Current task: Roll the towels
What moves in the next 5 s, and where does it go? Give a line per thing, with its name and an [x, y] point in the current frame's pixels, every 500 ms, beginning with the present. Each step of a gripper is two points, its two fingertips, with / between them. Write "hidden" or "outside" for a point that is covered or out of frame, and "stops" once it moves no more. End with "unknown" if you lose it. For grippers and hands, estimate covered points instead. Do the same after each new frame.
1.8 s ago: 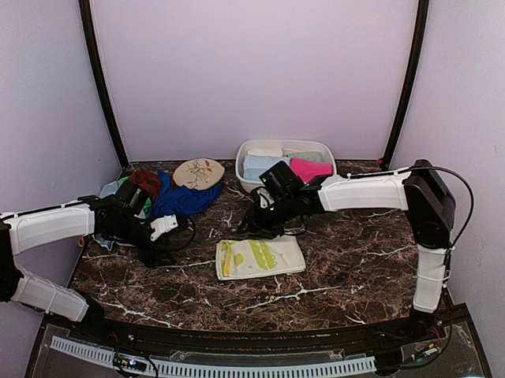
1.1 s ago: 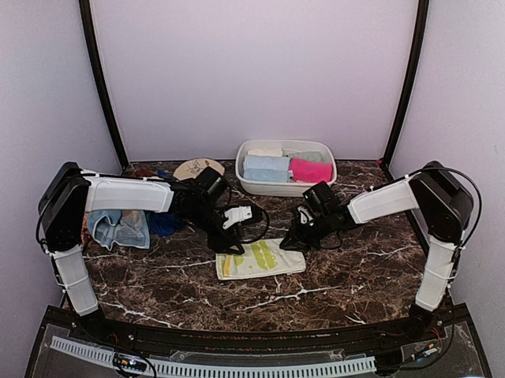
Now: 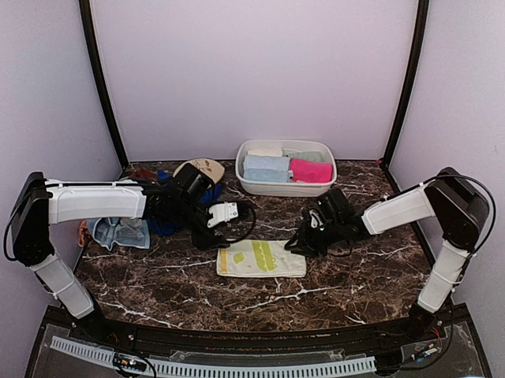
white and lime-green towel: [261, 258] [262, 258] [259, 254] [259, 259] [259, 262] [241, 252] [237, 244] stops
left gripper: [220, 249]/[230, 245] [218, 272]/[226, 268] [215, 238]/[223, 233] [199, 228]/[207, 223] [189, 234]/[201, 228] [196, 253]/[206, 249] [202, 265]/[212, 260] [203, 257]/[212, 252] [204, 248]/[212, 244] [190, 245]/[200, 242] [183, 250]/[193, 246]
right gripper: [285, 247]/[292, 253] [290, 243]/[296, 247] [281, 271]/[288, 277] [257, 254]/[265, 259] [244, 246]/[252, 250] [230, 236]/[238, 241] [236, 233]/[243, 240] [245, 253]/[251, 264] [254, 273]/[259, 288] [250, 273]/[256, 287] [247, 268]/[253, 277]

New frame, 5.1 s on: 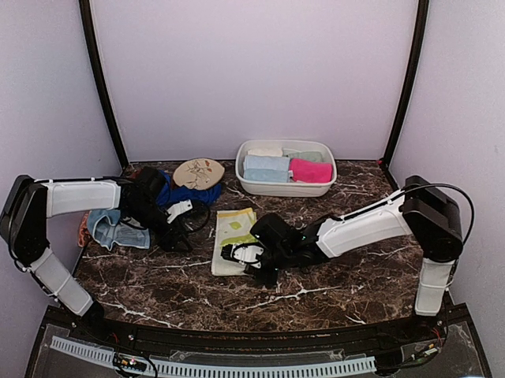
left gripper: [181, 252]/[192, 248] [192, 265]/[201, 260] [207, 283]/[215, 276] [214, 277]/[222, 273] [215, 270]/[221, 266] [215, 271]/[221, 268] [214, 271]/[220, 268] [209, 269]/[217, 265] [208, 273]/[217, 269] [207, 278]/[216, 273] [209, 279]/[218, 275]
right gripper: [247, 265]/[252, 274] [243, 268]/[250, 273] [242, 271]/[248, 275] [241, 274]/[247, 278] [251, 269]/[257, 273] [246, 272]/[249, 287] [237, 273]/[240, 289] [235, 269]/[240, 282] [236, 269]/[242, 278] [237, 269]/[243, 274] [238, 268]/[244, 272]

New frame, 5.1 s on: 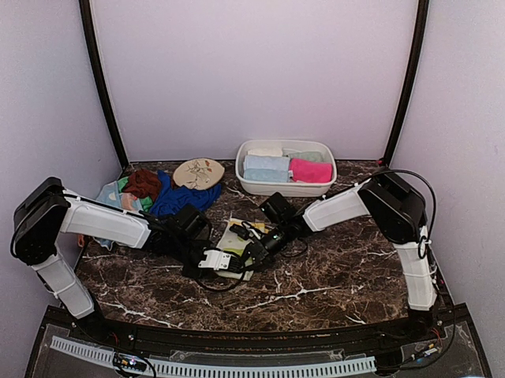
left gripper: [210, 280]/[219, 275] [210, 271]/[218, 267] [210, 275]/[217, 272] [211, 280]/[216, 277] [211, 282]/[215, 279] [210, 281]/[215, 278] [205, 278]/[210, 275] [191, 270]/[199, 266] [205, 272]/[213, 268] [212, 274]/[220, 269] [215, 273]/[223, 268]
right gripper: [238, 267]/[245, 271] [248, 247]/[256, 251] [254, 260]/[257, 275] [260, 273]/[259, 300] [243, 284]/[246, 312] [234, 278]/[238, 306] [229, 274]/[234, 296] [231, 270]/[238, 278] [237, 270]/[243, 274] stops

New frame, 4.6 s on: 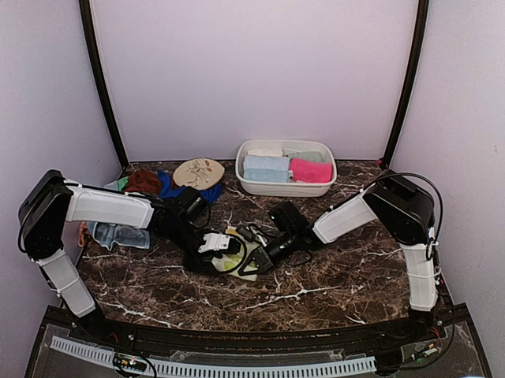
white and lime-green towel: [236, 254] [236, 255] [235, 258] [232, 264] [230, 267] [230, 267] [228, 265] [225, 261] [228, 257] stops
left gripper: [212, 274]/[220, 269] [216, 272]/[224, 268] [218, 273]/[225, 269] [214, 281]/[220, 277] [214, 283]/[219, 280] [214, 283]/[219, 280] [211, 281]/[216, 278] [200, 271]/[206, 267] [205, 271]/[212, 267] [210, 273]/[218, 269] [209, 272]/[217, 268]
right gripper: [238, 272]/[245, 276] [238, 272]/[245, 276] [243, 270]/[252, 275] [269, 256]/[280, 266] [285, 245]/[294, 269] [250, 274]/[253, 306] [235, 274]/[241, 298] [235, 273]/[241, 287] [234, 272]/[240, 279] [233, 270]/[240, 275] [233, 270]/[240, 274]

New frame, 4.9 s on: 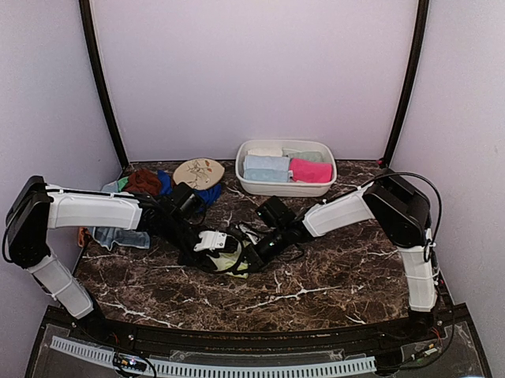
white and lime-green towel: [230, 255] [230, 255] [230, 255] [228, 263] [226, 265] [224, 263] [223, 262] [219, 261] [216, 260] [225, 263] [226, 263]
left gripper: [209, 272]/[217, 269] [212, 271]/[220, 267] [214, 269]/[221, 265] [213, 276]/[218, 273] [212, 279]/[217, 275] [211, 278]/[216, 275] [211, 278]/[215, 275] [201, 271]/[206, 267] [190, 264]/[197, 260] [200, 270]/[208, 266] [215, 266]/[222, 263]
right gripper: [233, 270]/[240, 274] [234, 270]/[241, 274] [250, 265]/[259, 272] [252, 273]/[258, 299] [245, 272]/[250, 302] [238, 265]/[243, 295] [230, 259]/[235, 288] [227, 264]/[233, 282] [225, 268]/[231, 275] [230, 272]/[237, 276] [233, 272]/[240, 276]

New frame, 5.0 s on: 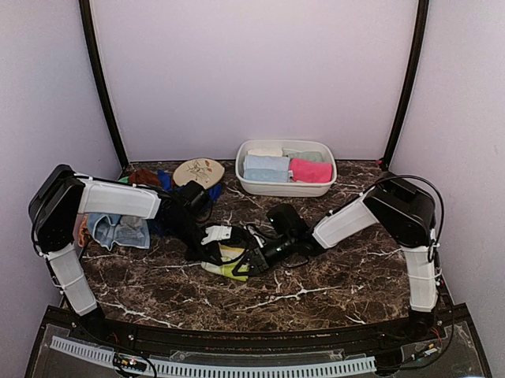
white and lime-green towel: [226, 263] [228, 260] [228, 258] [227, 257] [224, 254] [220, 253] [220, 256] [220, 256] [219, 252] stops
left gripper: [216, 265]/[223, 262] [218, 263]/[224, 260] [219, 261]/[225, 258] [219, 262]/[225, 259] [208, 261]/[215, 257] [185, 258]/[193, 254] [201, 262]/[208, 258] [210, 260]/[217, 256] [211, 255]/[217, 252] stops
right gripper: [233, 272]/[240, 276] [262, 254]/[252, 281] [260, 251]/[251, 285] [237, 258]/[240, 283] [227, 257]/[233, 272] [224, 257]/[231, 263] [220, 258]/[227, 264] [228, 260]/[236, 265] [244, 252]/[242, 275] [233, 240]/[231, 272] [211, 240]/[215, 261]

